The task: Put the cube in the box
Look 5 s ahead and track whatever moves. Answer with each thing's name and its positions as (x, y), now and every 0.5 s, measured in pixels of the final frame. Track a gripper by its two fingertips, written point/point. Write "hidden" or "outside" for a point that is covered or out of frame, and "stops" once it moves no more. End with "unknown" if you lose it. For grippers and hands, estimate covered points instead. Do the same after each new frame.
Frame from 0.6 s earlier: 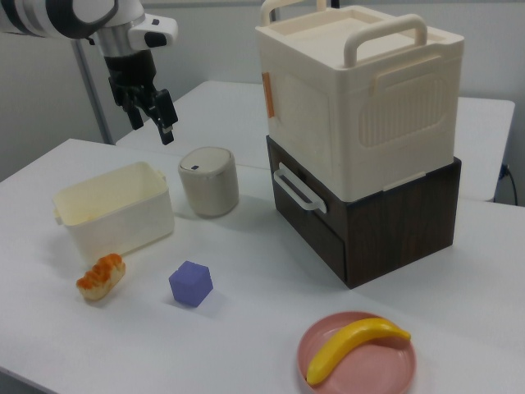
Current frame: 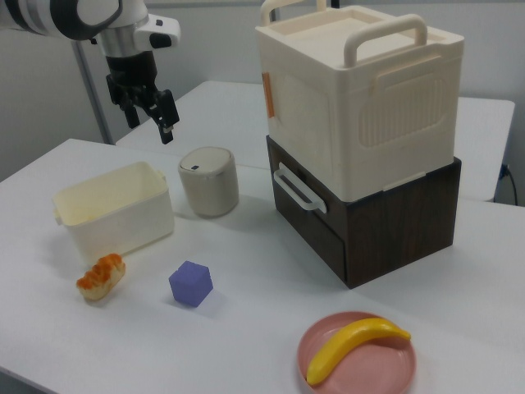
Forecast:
purple cube: (191, 284) (191, 284) (191, 284) (191, 284) (191, 284) (193, 284) (195, 284) (187, 257) (163, 191) (114, 167) hidden
gripper: (168, 142)/(137, 128) (168, 142)/(137, 128) (168, 164)/(138, 149) (182, 212)/(150, 199) (192, 252)/(161, 238) (205, 276)/(174, 264) (209, 290)/(181, 282) (211, 271)/(191, 265) (172, 196)/(155, 191) (124, 170)/(105, 166) (111, 172)/(78, 168)

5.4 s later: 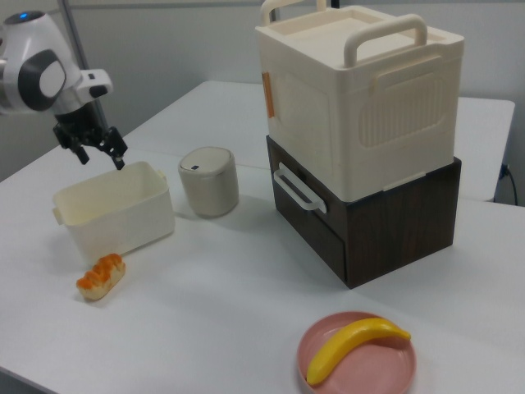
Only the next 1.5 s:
gripper: (120, 168)/(87, 163) (161, 143)/(131, 136) (177, 135)/(148, 126) (181, 138)/(153, 126)

